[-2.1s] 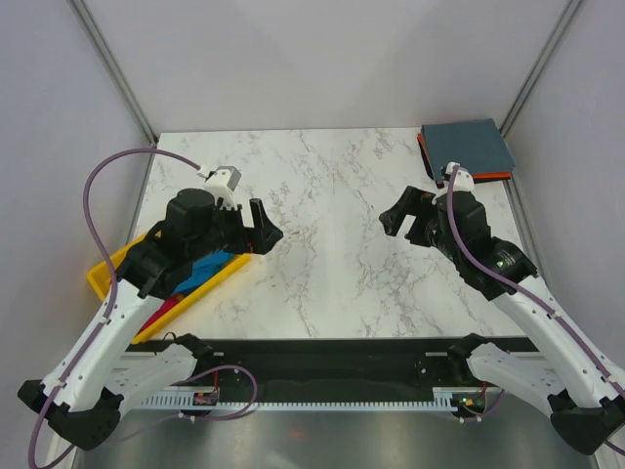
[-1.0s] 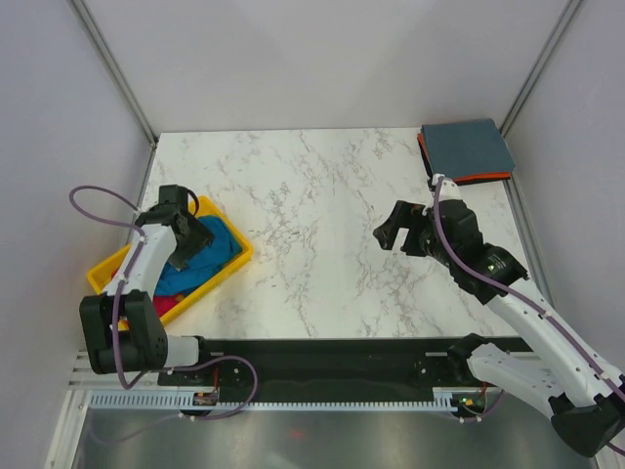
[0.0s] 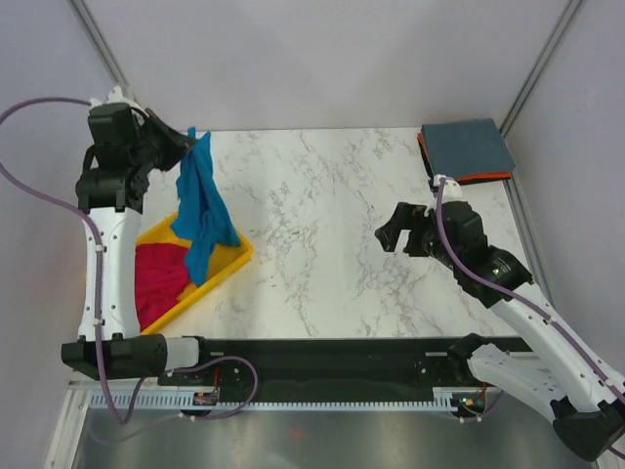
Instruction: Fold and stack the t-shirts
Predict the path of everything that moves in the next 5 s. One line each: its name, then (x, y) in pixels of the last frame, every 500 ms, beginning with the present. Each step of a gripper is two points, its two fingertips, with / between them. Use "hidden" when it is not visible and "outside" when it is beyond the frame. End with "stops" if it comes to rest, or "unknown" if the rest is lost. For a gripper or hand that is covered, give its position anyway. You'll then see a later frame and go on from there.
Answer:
blue t-shirt: (203, 210) (273, 185) (327, 253) (328, 254) (332, 254) (340, 238) (349, 181) (330, 235) (329, 212) (337, 217) (335, 217)
robot's left gripper: (195, 140)/(195, 140) (296, 185)/(297, 185) (279, 248)/(292, 246) (285, 258)/(302, 256) (305, 277)/(307, 277) (317, 234)/(317, 234) (316, 178)/(316, 178) (307, 245)/(307, 245) (327, 182)/(335, 181) (302, 247)/(316, 249) (313, 270)/(330, 271)
robot's right gripper: (377, 232)/(407, 233) (391, 227)/(424, 231) (377, 240)/(405, 244) (382, 236)/(397, 239) (379, 234)/(389, 237) (401, 214)/(401, 214) (472, 153)/(472, 153) (451, 227)/(451, 227) (420, 233)/(426, 236) (381, 251)/(390, 254) (361, 244)/(374, 247)

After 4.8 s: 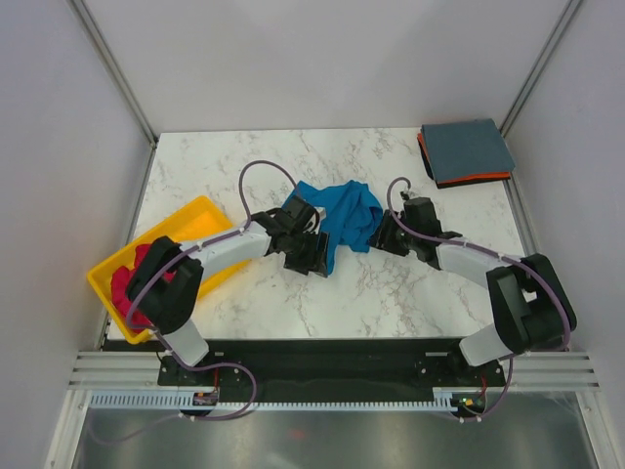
blue t-shirt: (335, 217) (335, 216) (348, 214) (368, 234) (357, 270) (351, 284) stops
robot's left gripper: (309, 272)/(326, 275) (321, 272)/(323, 272) (313, 237)/(313, 237) (267, 183)/(267, 183) (286, 227)/(286, 227) (274, 226)/(287, 225) (259, 279)/(273, 276) (268, 290)/(280, 285) (276, 290)/(286, 283) (277, 286)/(285, 281) (282, 283)/(283, 283)
robot's right gripper: (367, 243)/(379, 246) (360, 248)/(371, 250) (381, 231)/(381, 231) (470, 176)/(470, 176) (452, 233)/(452, 233) (449, 250)/(449, 250) (438, 253)/(438, 253) (430, 245)/(443, 250) (429, 244)/(442, 248) (426, 241)/(440, 246) (423, 242)/(437, 247)

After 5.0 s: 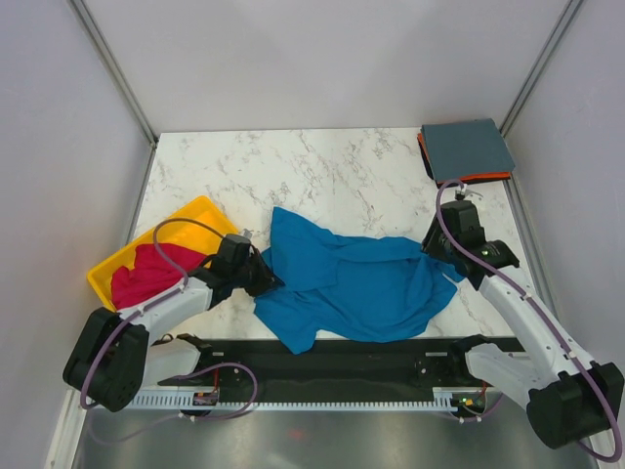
blue t-shirt: (350, 282) (363, 275) (359, 275) (359, 275) (359, 274) (354, 272) (352, 271) (355, 275) stops
robot's left gripper: (283, 283)/(283, 283) (290, 244)/(290, 244) (287, 256)/(290, 254) (288, 260)/(288, 260) (269, 230)/(269, 230) (260, 185)/(260, 185) (264, 190)/(264, 190) (266, 205)/(266, 205) stops
robot's right gripper: (423, 243)/(436, 248) (421, 240)/(434, 245) (422, 241)/(436, 246) (422, 243)/(436, 248) (428, 243)/(443, 249) (429, 282)/(441, 288) (441, 236)/(452, 247) (455, 234)/(460, 245) (450, 234)/(454, 245) (448, 234)/(451, 244) (456, 247)/(456, 247)

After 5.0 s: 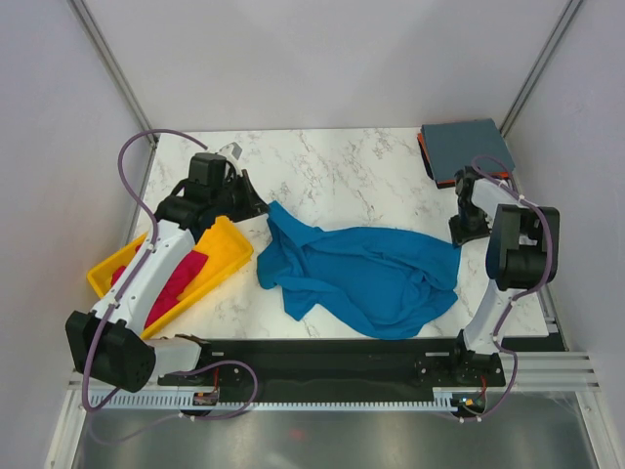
blue t-shirt: (356, 275) (361, 240) (337, 182) (376, 217) (361, 150) (354, 127) (361, 183) (369, 238) (368, 235) (373, 215) (366, 254)
robot's left gripper: (268, 208)/(268, 208) (265, 145)/(265, 145) (218, 129)/(218, 129) (195, 167)/(195, 167) (244, 80)/(244, 80) (224, 85)/(224, 85) (262, 277)/(262, 277) (264, 284)/(264, 284) (269, 239)/(269, 239) (219, 148)/(219, 148) (182, 169)/(182, 169)
robot's right gripper: (457, 248)/(457, 248) (478, 165)/(478, 165) (578, 128)/(578, 128) (611, 172)/(611, 172) (505, 91)/(505, 91) (539, 71)/(539, 71) (476, 231)/(476, 231) (490, 253)/(490, 253) (478, 240)/(478, 240) (542, 163)/(542, 163) (556, 176)/(556, 176)

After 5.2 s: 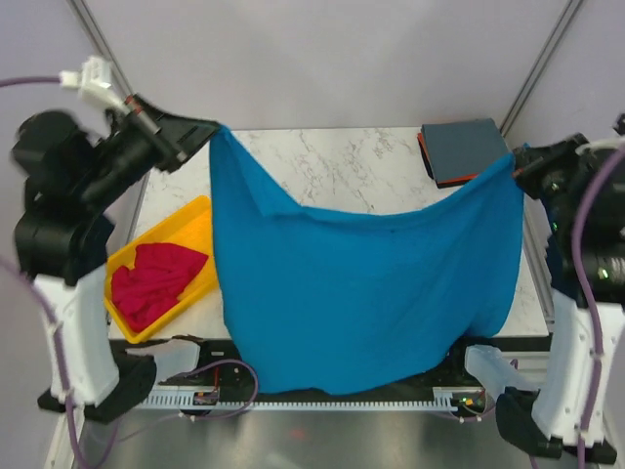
blue t-shirt: (361, 278) (355, 179) (354, 119) (359, 201) (360, 239) (360, 235) (361, 231) (361, 228) stops
robot's left gripper: (219, 121)/(219, 121) (241, 53)/(241, 53) (229, 100)/(229, 100) (259, 254)/(259, 254) (265, 273)/(265, 273) (271, 241)/(271, 241) (275, 218)/(275, 218) (272, 217)/(272, 217) (272, 209)/(272, 209) (274, 204)/(274, 204) (265, 201)/(269, 199)
robot's right gripper: (520, 149)/(520, 149) (506, 67)/(506, 67) (520, 98)/(520, 98) (485, 240)/(485, 240) (475, 278)/(475, 278) (482, 279)/(482, 279) (485, 280)/(485, 280) (482, 273)/(482, 273) (485, 267)/(485, 267) (483, 264)/(483, 264) (478, 245)/(487, 254)

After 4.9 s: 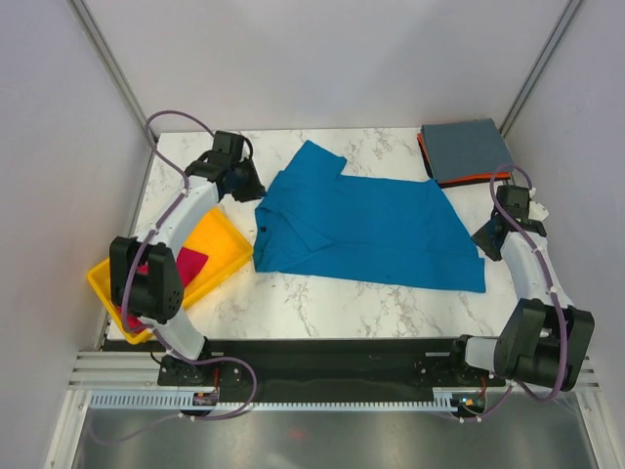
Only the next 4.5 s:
blue t-shirt: (361, 225) (361, 225) (364, 226) (373, 230) (382, 234) (383, 236) (382, 238) (385, 238) (381, 241) (371, 249)
robot's left gripper: (263, 196)/(266, 194) (295, 235)/(299, 234) (284, 250)/(289, 249) (277, 274)/(284, 274) (285, 288)/(293, 287) (282, 288)/(282, 288) (275, 285)/(278, 284) (298, 254)/(306, 254) (290, 289)/(298, 290) (272, 302)/(282, 302)
robot's right gripper: (479, 244)/(487, 252) (468, 268)/(476, 278) (474, 287)/(474, 287) (501, 285)/(501, 285) (504, 284)/(504, 284) (507, 285)/(507, 285) (503, 283)/(503, 283) (506, 265)/(511, 272) (474, 221)/(483, 229) (466, 212)/(478, 220)

